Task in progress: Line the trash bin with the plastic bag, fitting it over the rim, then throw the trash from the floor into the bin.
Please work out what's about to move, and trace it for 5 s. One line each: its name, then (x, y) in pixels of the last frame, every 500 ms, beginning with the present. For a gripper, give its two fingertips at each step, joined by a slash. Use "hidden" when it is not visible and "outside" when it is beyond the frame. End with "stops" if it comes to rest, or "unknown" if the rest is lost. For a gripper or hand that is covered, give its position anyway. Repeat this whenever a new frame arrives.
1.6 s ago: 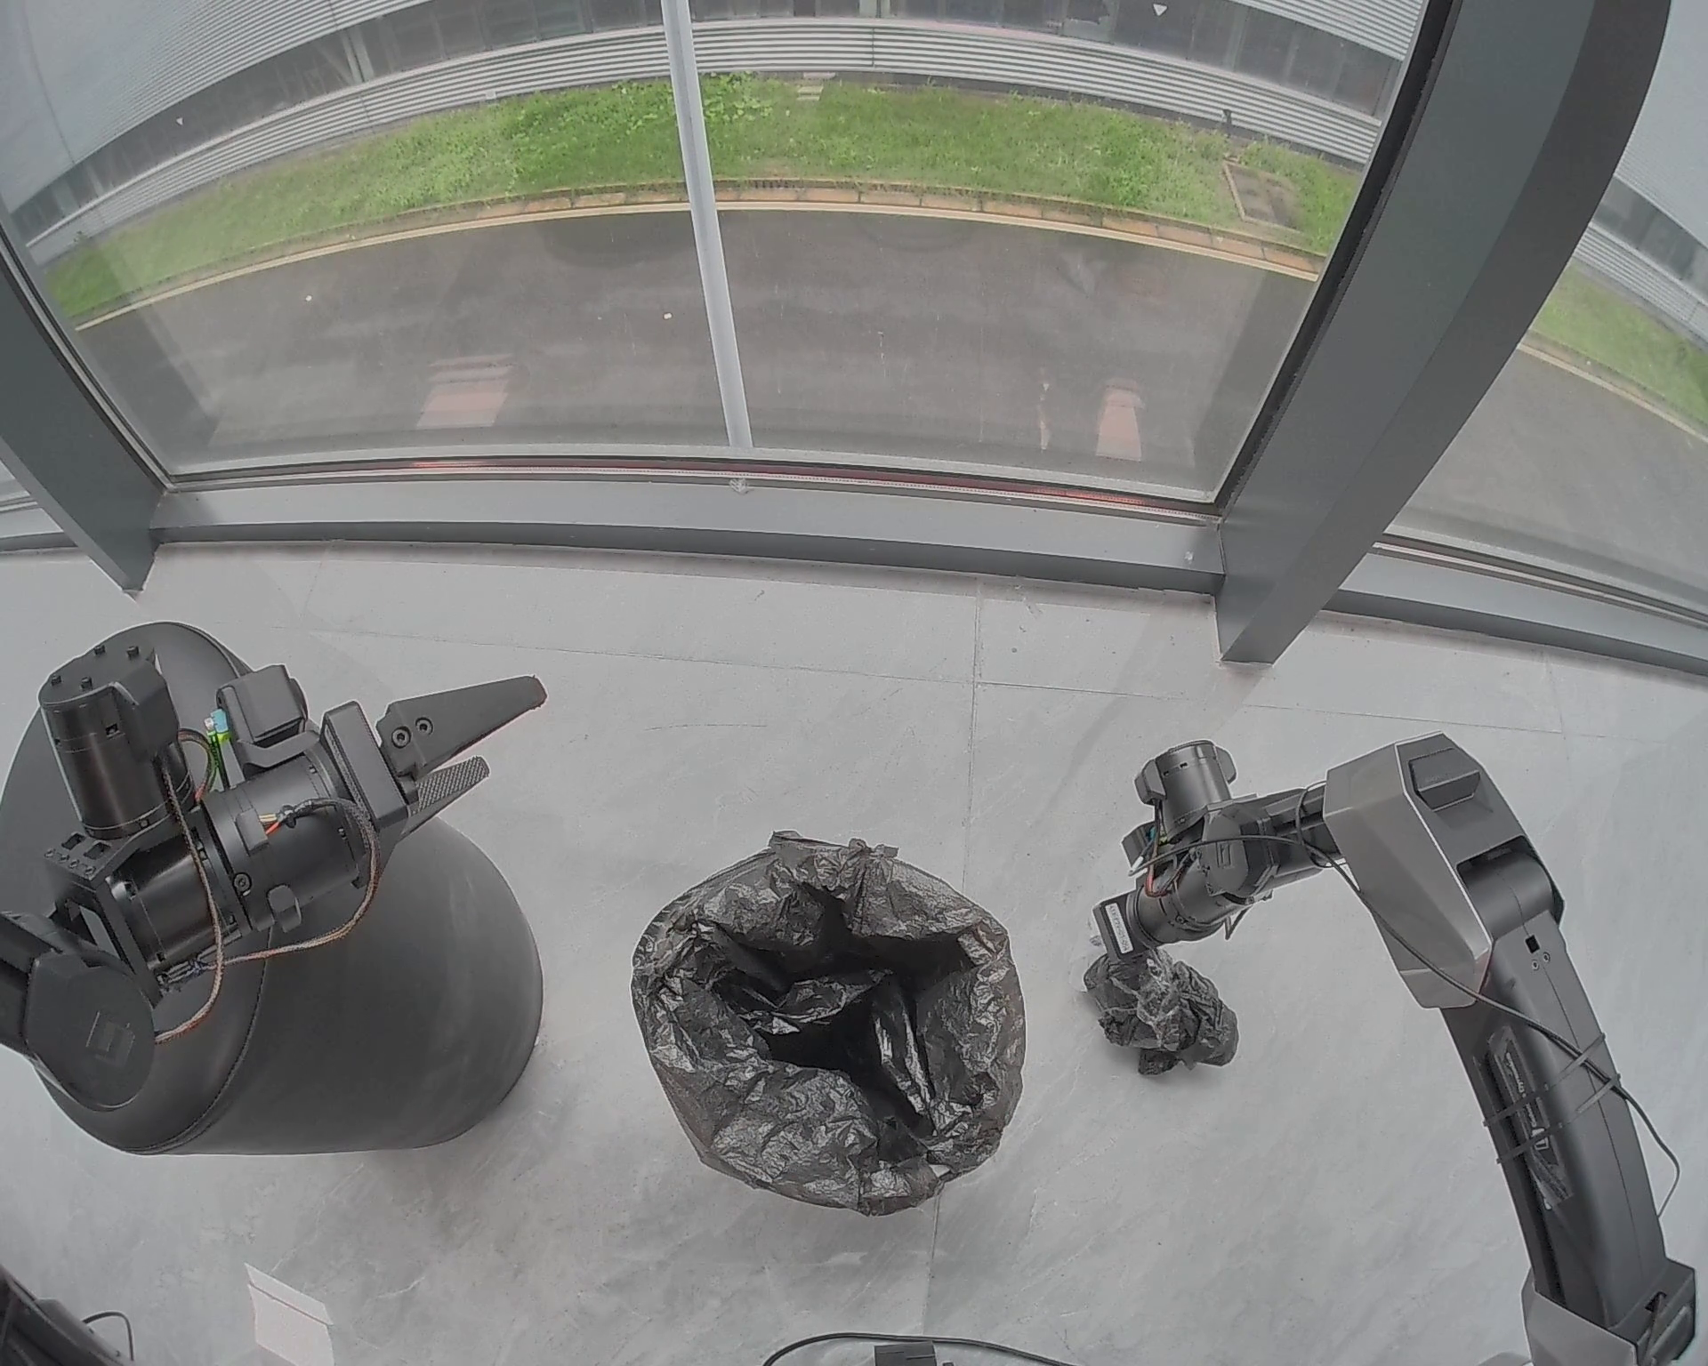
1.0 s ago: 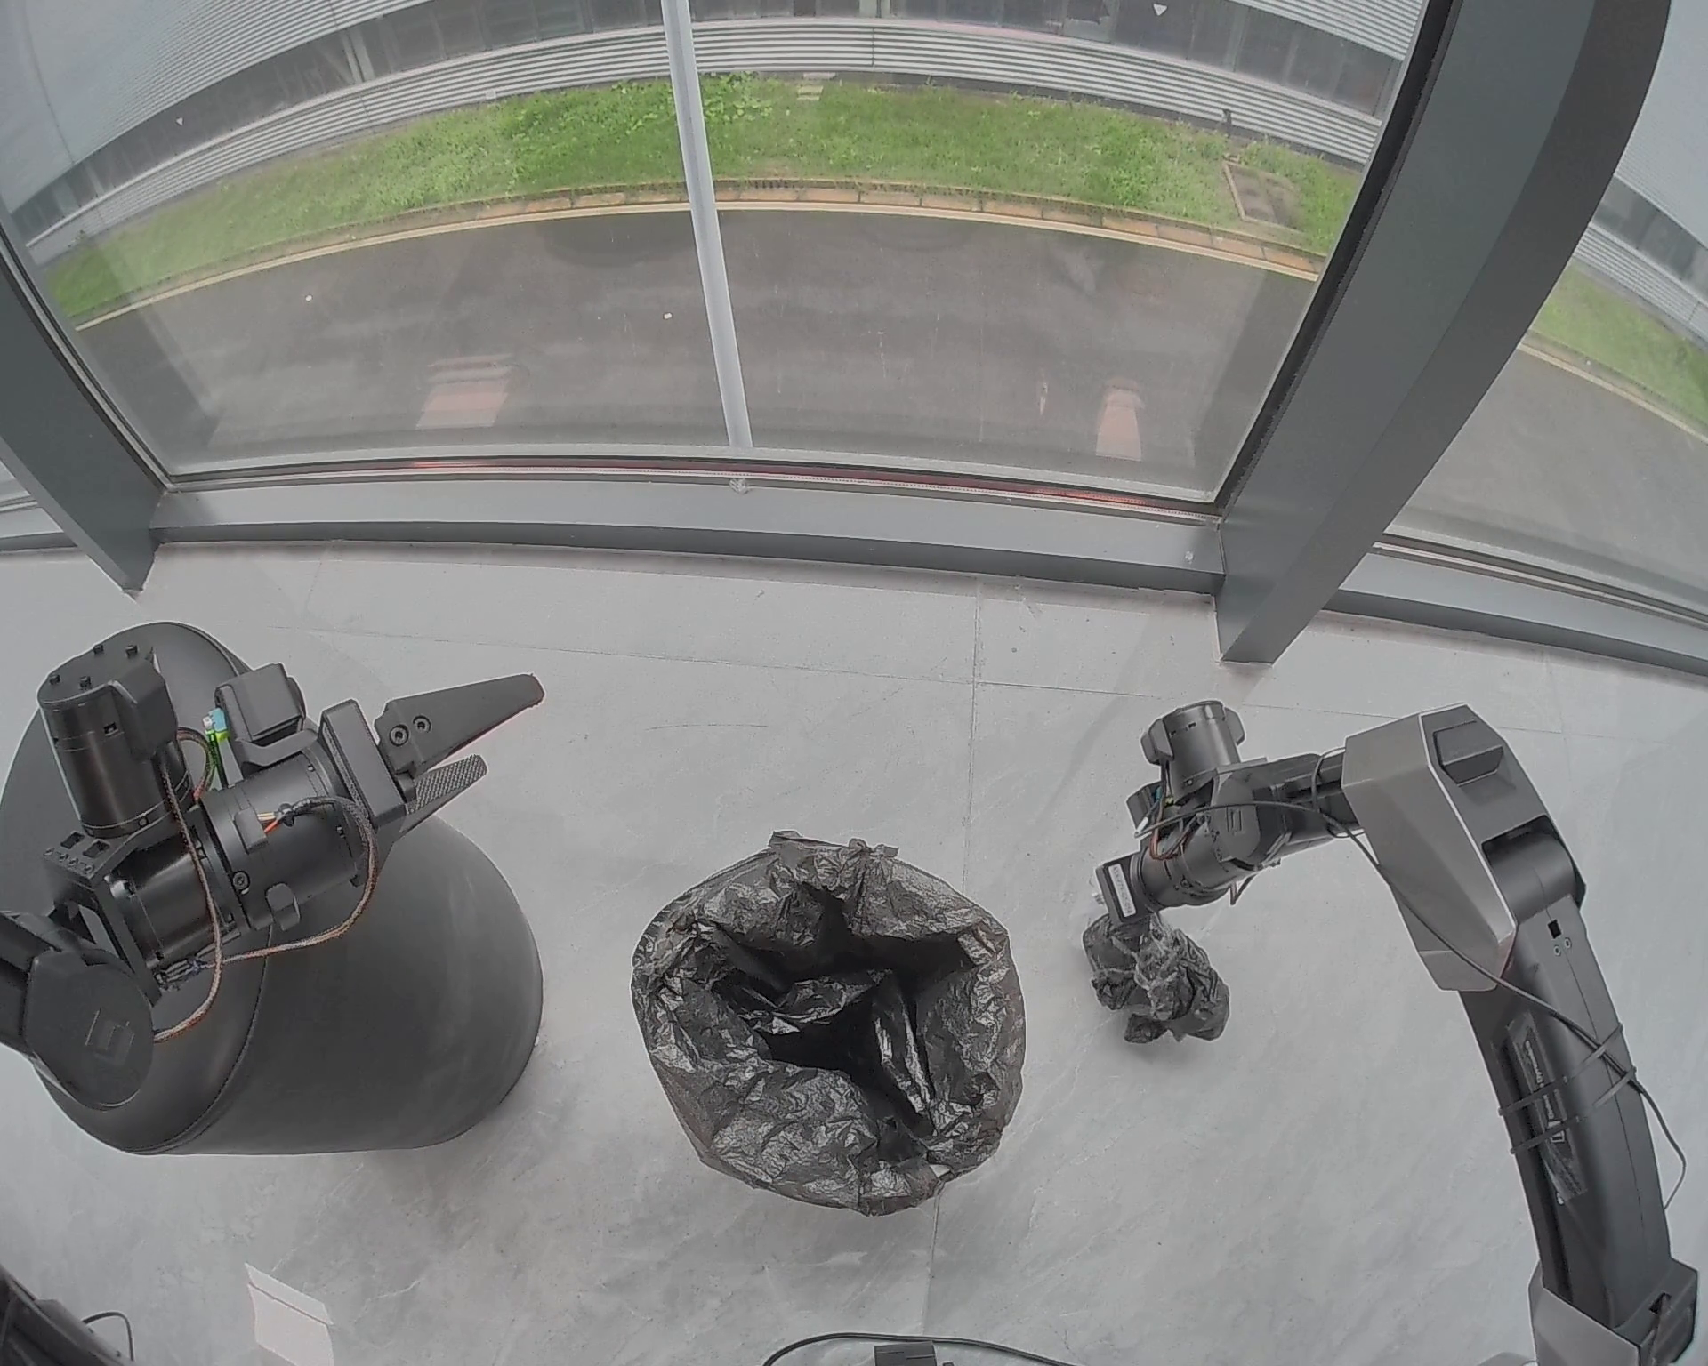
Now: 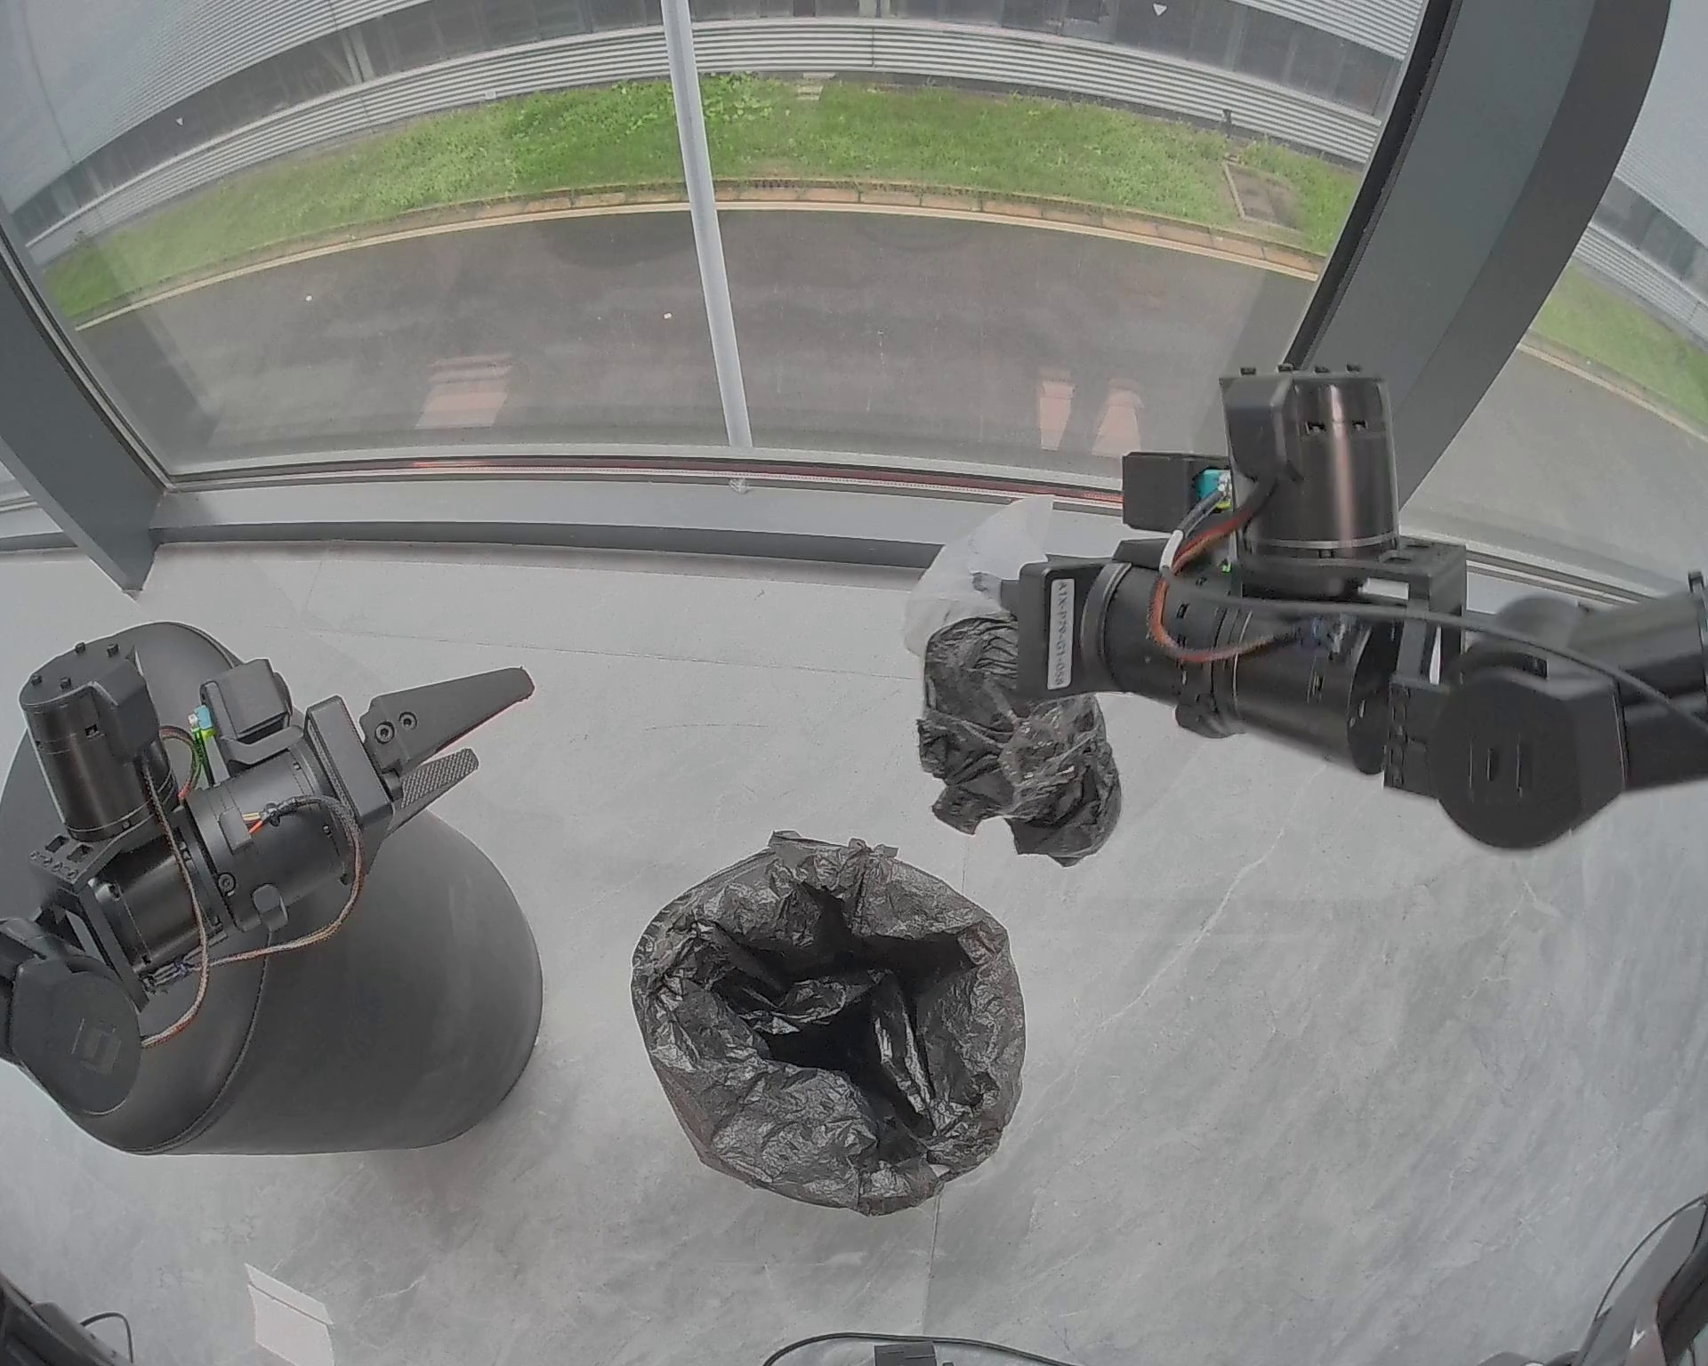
crumpled black plastic with white paper: (1006, 694) (918, 800) (830, 907) (801, 949) (814, 954) (838, 982) (841, 984) (845, 995) (849, 1006) (853, 1014) (857, 1022)
robot's left gripper: (482, 775)/(530, 698) (488, 783)/(537, 708) (493, 795)/(544, 721) (494, 796)/(544, 723) (494, 797)/(544, 724) (494, 797)/(544, 724) (496, 801)/(547, 728) (497, 803)/(549, 730) stops
robot's right gripper: (1004, 599)/(1013, 599) (878, 775)/(890, 773) (818, 908)/(829, 905) (821, 907)/(831, 904) (780, 920)/(890, 894) (746, 938)/(919, 896) (774, 963)/(926, 918) (727, 985)/(868, 961) (726, 1001)/(861, 988) (752, 992)/(880, 982) (755, 1003)/(880, 993)

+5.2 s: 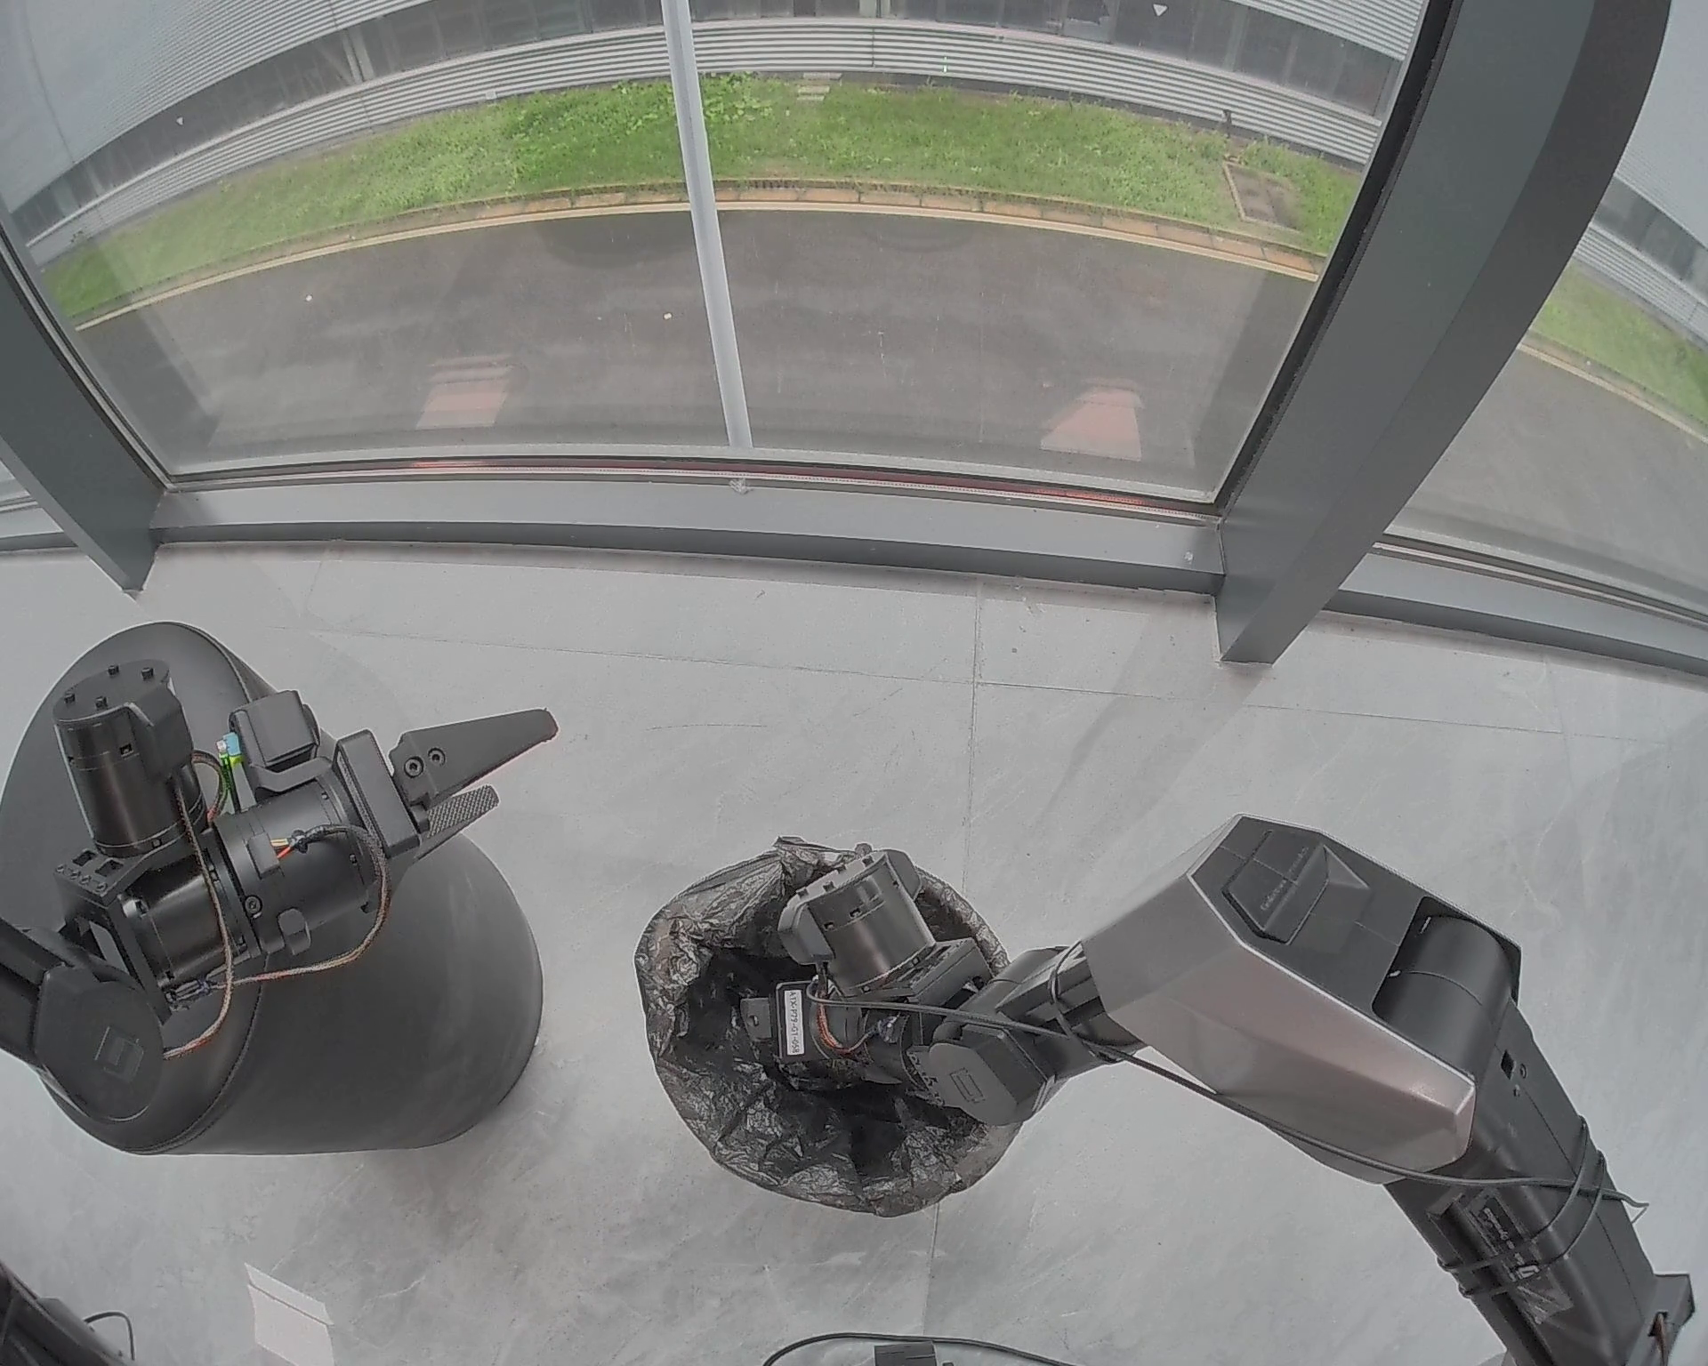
robot's left gripper: (502, 811)/(555, 740) (502, 810)/(554, 739) (511, 814)/(565, 742) (503, 803)/(577, 737) (298, 745)/(431, 717) (181, 807)/(320, 797) (74, 951)/(203, 974) (17, 1091)/(130, 1126) (12, 1136)/(121, 1160) (3, 1160)/(111, 1172) (66, 1160)/(191, 1217)
robot's right gripper: (755, 1009)/(879, 998) (754, 987)/(883, 978) (811, 955)/(967, 941) (1042, 916)/(1202, 904) (1324, 887)/(1467, 867) (1635, 842)/outside outside outside outside outside (1689, 1076)/outside

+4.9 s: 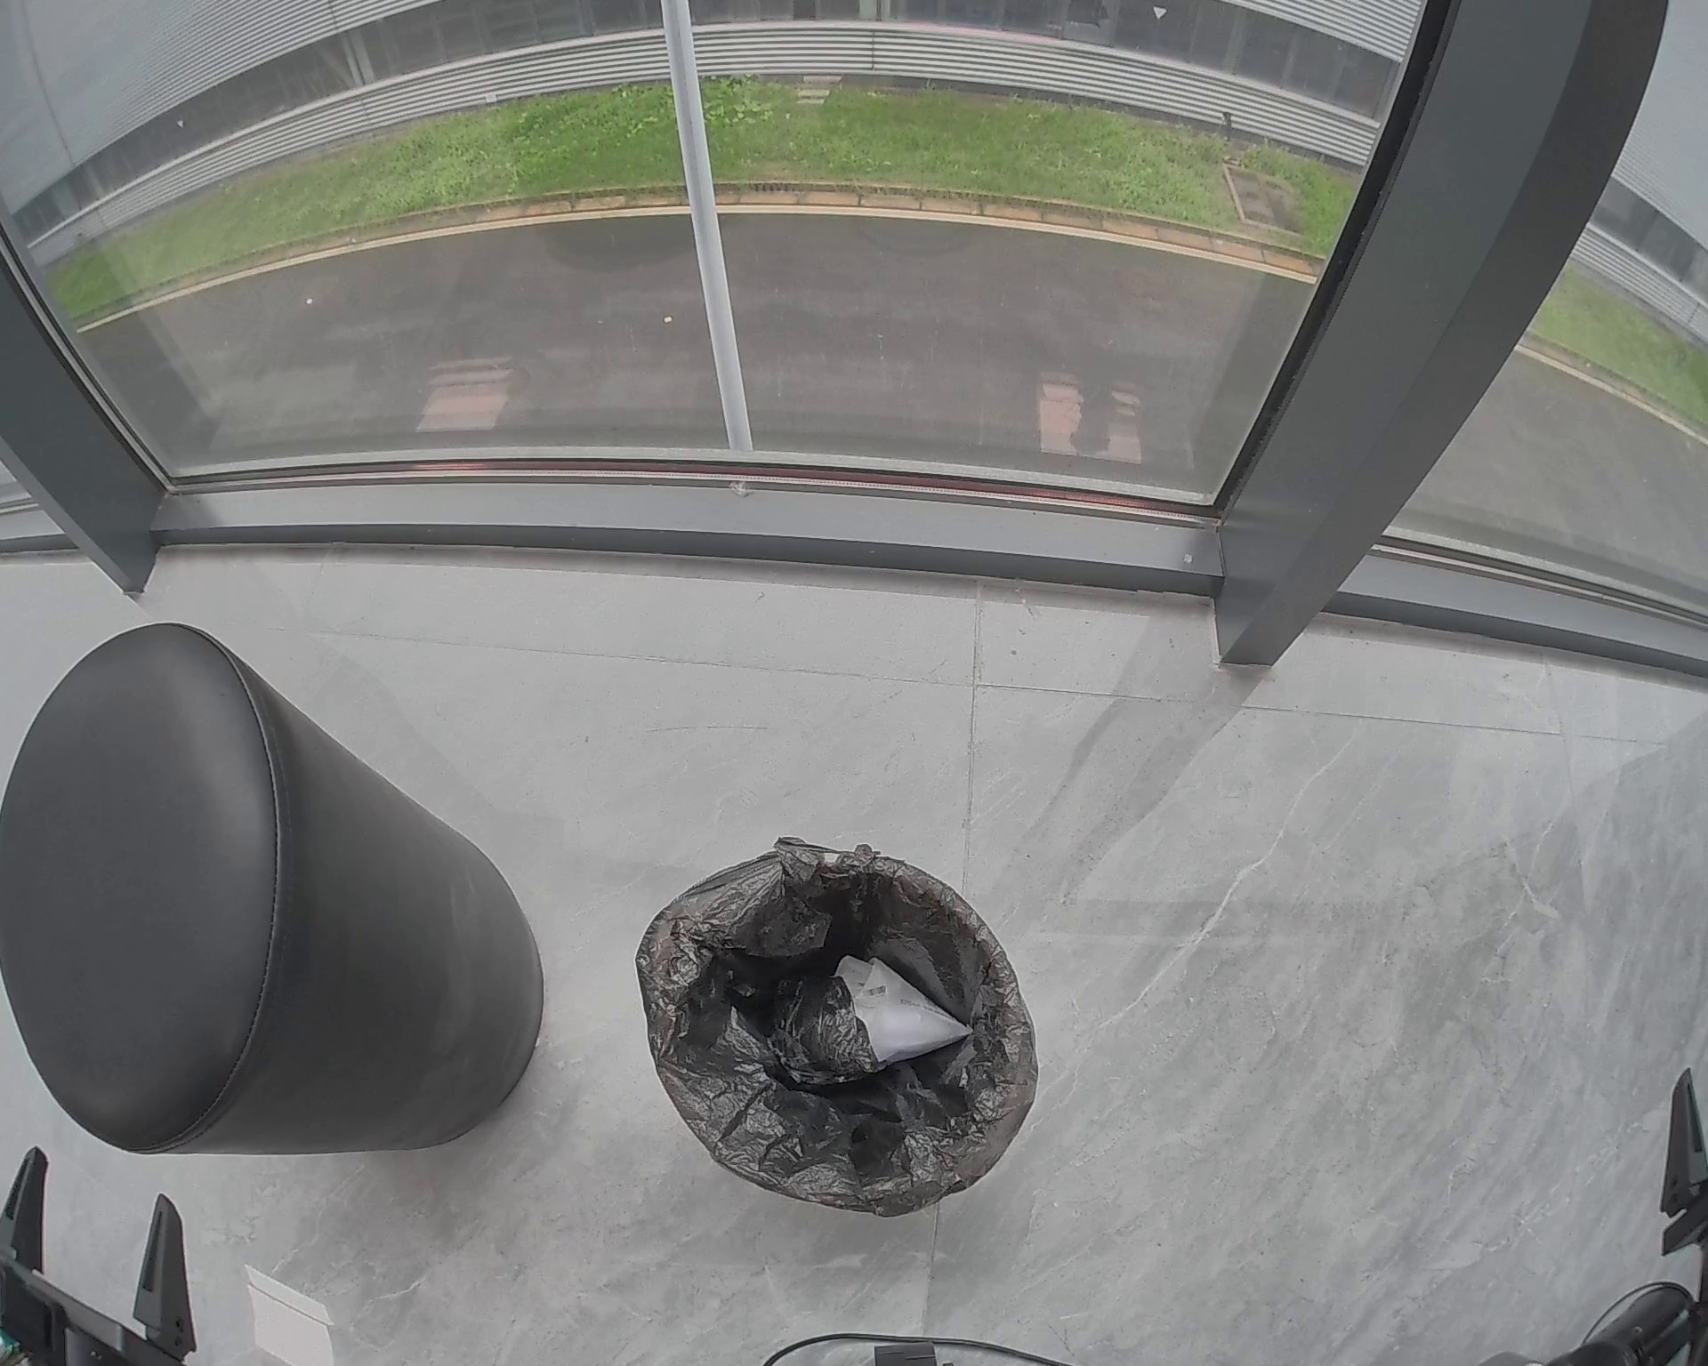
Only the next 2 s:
robot's left gripper: (52, 1158)/(173, 1204) (87, 1163)/(221, 1242) (82, 1167)/(203, 1226) stops
robot's right gripper: (1691, 1075)/outside (1639, 1116)/outside (1644, 1113)/outside (1604, 1155)/(1704, 1073) (1605, 1154)/(1704, 1073)

